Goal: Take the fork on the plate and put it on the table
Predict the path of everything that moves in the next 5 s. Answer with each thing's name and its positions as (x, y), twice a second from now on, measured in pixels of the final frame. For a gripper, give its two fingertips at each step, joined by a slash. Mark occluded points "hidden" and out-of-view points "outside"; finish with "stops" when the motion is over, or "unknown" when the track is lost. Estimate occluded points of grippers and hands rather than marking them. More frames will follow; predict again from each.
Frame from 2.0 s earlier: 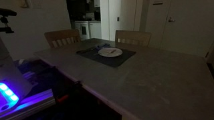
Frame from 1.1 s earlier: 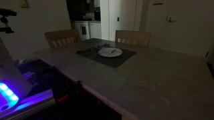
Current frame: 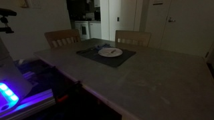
gripper: (89, 10)/(72, 10) (89, 10)/(72, 10) (89, 10)/(72, 10) (90, 10)/(72, 10) (90, 11)/(73, 10) (90, 13)/(72, 13) (95, 18)/(78, 18) (103, 25)/(87, 25) (103, 28)/(88, 27) (101, 27)/(87, 26) (100, 30)/(87, 29)

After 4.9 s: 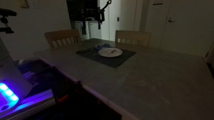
gripper: (100, 29)/(86, 28) (102, 34)/(90, 34) (103, 37)/(91, 36) (101, 41)/(91, 40) (102, 43)/(92, 41) (101, 46)/(93, 44) (104, 48)/(98, 45) (107, 52)/(102, 49) (109, 55)/(104, 52) (107, 55)/(104, 52) (107, 55)/(106, 54)

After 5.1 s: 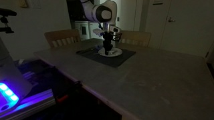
metal fork: (107, 53) (104, 51) (100, 49) (97, 48) (96, 49) (96, 50) (95, 51) stops
gripper: (107, 55)/(106, 54) (107, 54)/(106, 54) (103, 52)/(103, 51) (97, 48)/(96, 47) (90, 48)/(89, 47) (92, 52)/(91, 52) (96, 52)/(95, 52) (95, 52)/(94, 51) (94, 53)/(93, 52) (95, 52)/(92, 51) (96, 49)/(90, 46)

